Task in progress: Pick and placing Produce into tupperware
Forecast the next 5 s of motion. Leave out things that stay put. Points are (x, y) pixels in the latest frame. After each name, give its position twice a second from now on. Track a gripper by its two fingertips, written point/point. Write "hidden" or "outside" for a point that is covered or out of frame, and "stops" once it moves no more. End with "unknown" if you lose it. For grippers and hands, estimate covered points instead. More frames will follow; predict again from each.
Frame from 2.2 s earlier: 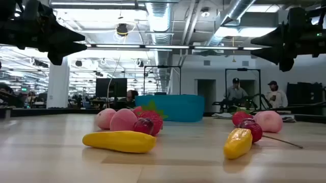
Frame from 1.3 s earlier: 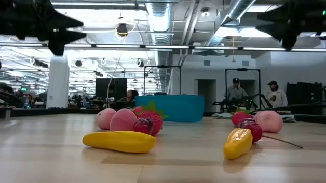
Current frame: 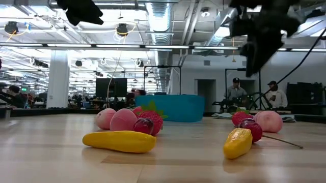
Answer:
small red cherry with stem: hidden hidden hidden (235, 119) (229, 119) (225, 118) (226, 119) (225, 119) (225, 119) (224, 117) (212, 84)
robot's left gripper: (103, 23)/(102, 16) (104, 22)/(102, 14) (104, 21)/(102, 14) (104, 20)/(103, 12) (103, 20)/(102, 11) (103, 20)/(101, 11) (103, 20)/(101, 10) (102, 18)/(100, 9) stops
robot's right gripper: (254, 78)/(248, 81) (253, 109)/(248, 109) (243, 104)/(240, 107) (249, 116)/(246, 117) (241, 116)/(236, 117) (237, 112)/(231, 113) (226, 104)/(221, 106) (226, 118)/(219, 119) (225, 123)/(220, 124) (226, 123)/(224, 123) (207, 91)/(205, 92)

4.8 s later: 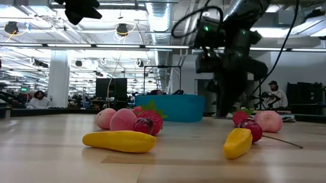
small red cherry with stem: (222, 113) (198, 40) hidden hidden hidden hidden hidden hidden hidden hidden hidden
robot's left gripper: (102, 17)/(99, 6) (102, 18)/(99, 8) (102, 18)/(100, 9) (101, 19)/(99, 10) (101, 19)/(99, 10) (101, 19)/(98, 10) stops
robot's right gripper: (219, 114)/(217, 114) (190, 33)/(189, 35) outside outside outside outside (179, 42)/(179, 42) (175, 74)/(175, 74) (174, 91)/(174, 92) (173, 101)/(173, 101) (171, 98)/(174, 101)

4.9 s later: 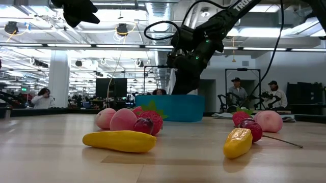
pink peach: (106, 119) (106, 119) (106, 119) (106, 119) (106, 119) (106, 119) (106, 119) (109, 115) (114, 107) (120, 98) (129, 78)
robot's left gripper: (100, 22)/(97, 12) (100, 22)/(97, 12) (99, 23)/(96, 14) (104, 41)/(98, 29) (108, 74)/(100, 62) (111, 103)/(103, 95) (111, 109)/(105, 104) (113, 125)/(107, 121) (111, 130)/(106, 128) (121, 116)/(115, 112) (151, 79)/(147, 71)
robot's right gripper: (171, 98)/(173, 101) (171, 88)/(173, 92) (180, 29)/(178, 42) outside outside outside outside outside outside stops

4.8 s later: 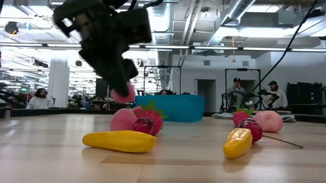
pink peach: (123, 93) (138, 56) (153, 19) (158, 31) (162, 45) (165, 68) (165, 95) hidden hidden hidden hidden
robot's left gripper: (134, 100)/(130, 96) (165, 40)/(162, 31) (157, 24)/(154, 24) (167, 33)/(167, 33) (165, 47)/(168, 44) (168, 72)/(172, 69) (169, 95)/(173, 93) (168, 96)/(173, 93) (156, 97)/(161, 93) (165, 61)/(169, 57) (158, 12)/(160, 6)
robot's right gripper: outside outside outside outside outside outside outside outside outside outside/(233, 11) (232, 3)/(228, 16)

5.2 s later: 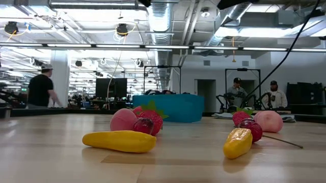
red strawberry with green leaves: hidden hidden hidden hidden hidden hidden (161, 117) (173, 116) (175, 116) (176, 117) (177, 118)
round red fruit with stem: (139, 113) (139, 113) (139, 113) (139, 113) (139, 113) (139, 113) (139, 113) (134, 113) stops
robot's left gripper: (149, 5)/(150, 0) outside outside outside outside outside outside stops
robot's right gripper: outside/(216, 10) (181, 5)/(181, 19) (175, 53)/(175, 64) (154, 82)/(154, 89) (151, 93)/(152, 97) (150, 112)/(151, 114) (153, 119)/(154, 121) (156, 120)/(156, 121) (161, 109)/(160, 111) (177, 114)/(173, 115) (179, 116)/(176, 117)

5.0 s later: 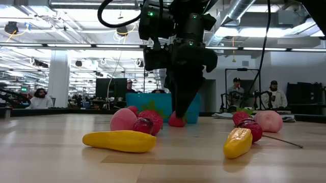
red strawberry with green leaves: (177, 118) (179, 118) (184, 118) (196, 118) (217, 118) (226, 118) (222, 116) (219, 114) (216, 110) (198, 112) (197, 117)
robot's right gripper: (179, 116)/(176, 117) (181, 115)/(178, 116) (179, 110)/(177, 111) (188, 109)/(186, 111) (205, 111)/(201, 113) (228, 111)/(216, 114) (239, 124)/(228, 125) (232, 125)/(223, 126) (226, 114)/(218, 116) (197, 68)/(191, 73) (181, 14)/(180, 19)

